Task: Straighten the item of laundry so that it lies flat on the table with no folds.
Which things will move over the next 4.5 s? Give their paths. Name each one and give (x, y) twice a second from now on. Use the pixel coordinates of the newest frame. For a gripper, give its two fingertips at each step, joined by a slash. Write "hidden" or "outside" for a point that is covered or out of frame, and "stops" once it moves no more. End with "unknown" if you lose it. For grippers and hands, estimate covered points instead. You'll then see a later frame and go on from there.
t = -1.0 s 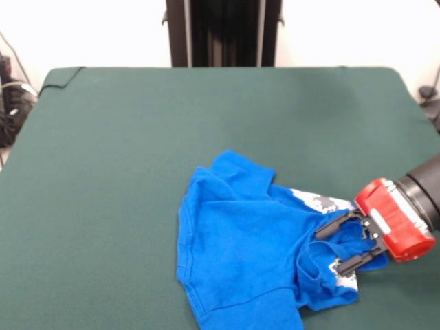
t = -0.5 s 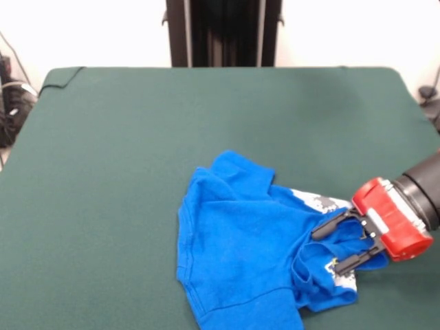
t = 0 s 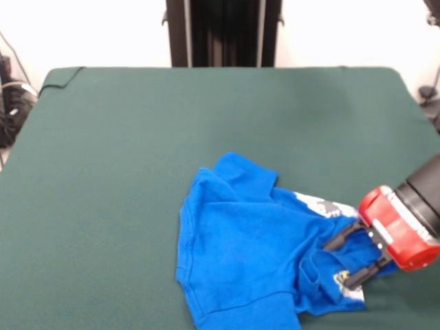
blue T-shirt: (262, 253) (266, 256) (277, 263) (278, 264) (279, 264) (298, 263) (329, 260) (338, 257) (343, 252) (343, 252)
gripper: (345, 284)/(328, 258) (364, 310)/(342, 284) outside/(364, 310) outside/(363, 313) outside/(361, 316) outside/(378, 308) outside/(439, 284) outside outside outside/(436, 240)

